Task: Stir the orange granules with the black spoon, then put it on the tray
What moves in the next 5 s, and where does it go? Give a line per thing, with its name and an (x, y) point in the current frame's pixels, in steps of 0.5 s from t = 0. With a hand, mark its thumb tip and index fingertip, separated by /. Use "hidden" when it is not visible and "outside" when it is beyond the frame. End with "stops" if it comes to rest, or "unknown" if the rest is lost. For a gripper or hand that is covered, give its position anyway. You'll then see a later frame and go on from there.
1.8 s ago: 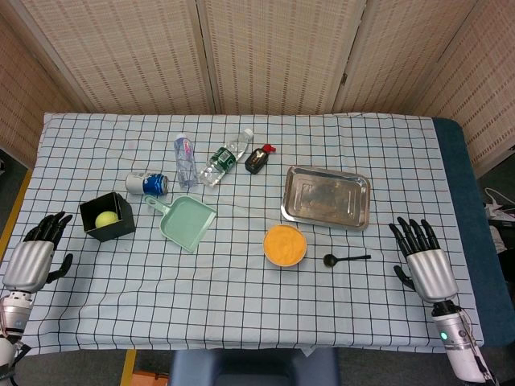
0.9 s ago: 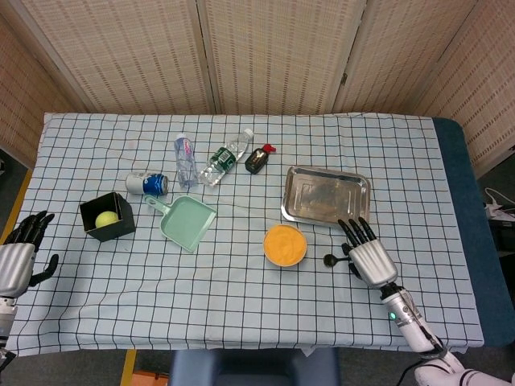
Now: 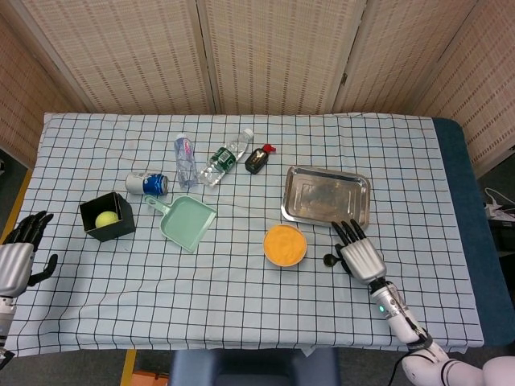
black spoon: (344, 260) (345, 259) (336, 251) (309, 241) (299, 240) (296, 240) (296, 240) (296, 241) (296, 242) stops
right robot hand: (342, 261)/(338, 250) (342, 261)/(339, 252) (334, 252)/(332, 245) (307, 243)/(303, 236) (304, 241)/(297, 225) (314, 238)/(305, 219) (327, 233)/(320, 218) (330, 235)/(323, 221) (326, 239)/(321, 229) (326, 242)/(322, 233) (327, 245)/(323, 236)

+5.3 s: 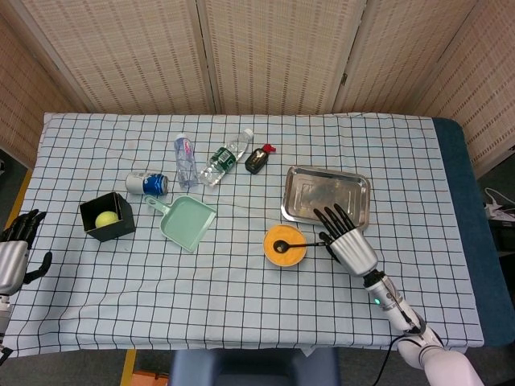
black spoon: (297, 245) (297, 245) (297, 245) (297, 245) (297, 245) (296, 253) (302, 265) (302, 261) (296, 249) (297, 240) (301, 242)
right robot hand: (327, 245)/(322, 236) (327, 247)/(321, 239) (325, 248)/(319, 239) (325, 248)/(319, 240) (325, 248)/(319, 240) (323, 249)/(318, 241) (322, 248)/(318, 241) (322, 246)/(320, 240) (317, 232)/(314, 225) (318, 222)/(311, 213) (320, 224)/(313, 213)

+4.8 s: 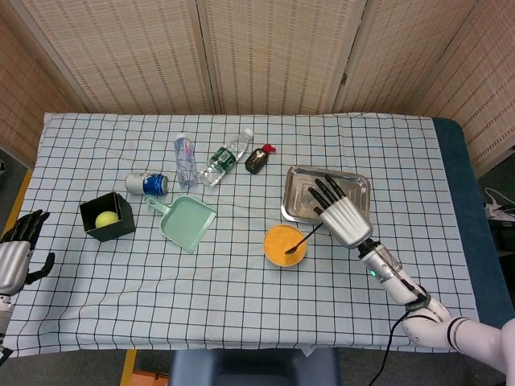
black spoon: (303, 240) (298, 244) (294, 242) (290, 238) (294, 240) (295, 243) (293, 240) (292, 234) (296, 228) (293, 230) (294, 238)
right robot hand: (323, 222)/(316, 211) (315, 227)/(308, 215) (308, 226)/(301, 214) (305, 222)/(299, 210) (311, 225)/(305, 213) (313, 227)/(306, 216) (308, 226)/(303, 213) (309, 220)/(305, 208) (314, 215)/(310, 203) (312, 218)/(307, 207) (313, 226)/(307, 213)

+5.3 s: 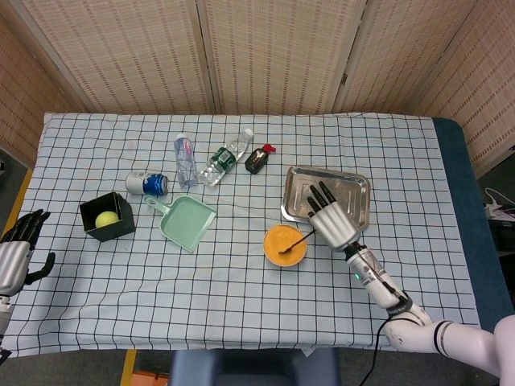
black spoon: (298, 242) (293, 232) (292, 234) (296, 241) (297, 242) (301, 246) (300, 247) (295, 242) (293, 237) (297, 237) (304, 239)
right robot hand: (316, 228)/(311, 216) (311, 219)/(307, 207) (311, 223)/(306, 211) (315, 231)/(309, 218) (316, 229)/(310, 216) (320, 231)/(314, 218) (317, 232)/(310, 219) (311, 228)/(306, 214) (311, 224)/(307, 210) (318, 224)/(314, 211) (328, 227)/(322, 214)

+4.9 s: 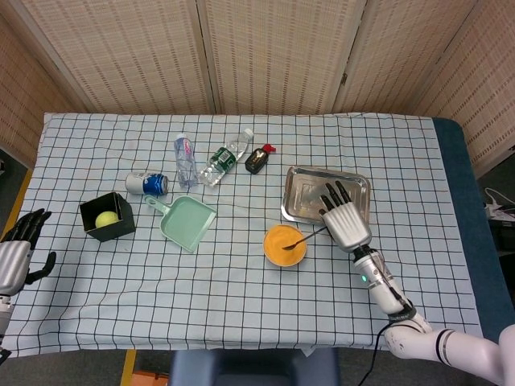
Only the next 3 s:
black spoon: (303, 240) (306, 234) (313, 218) (330, 194) (326, 197) (323, 205) (323, 207)
right robot hand: (327, 227)/(321, 213) (332, 226)/(328, 215) (339, 212)/(337, 202) (354, 192)/(353, 179) (349, 197)/(349, 184) (348, 199)/(343, 173) (376, 228)/(371, 193)

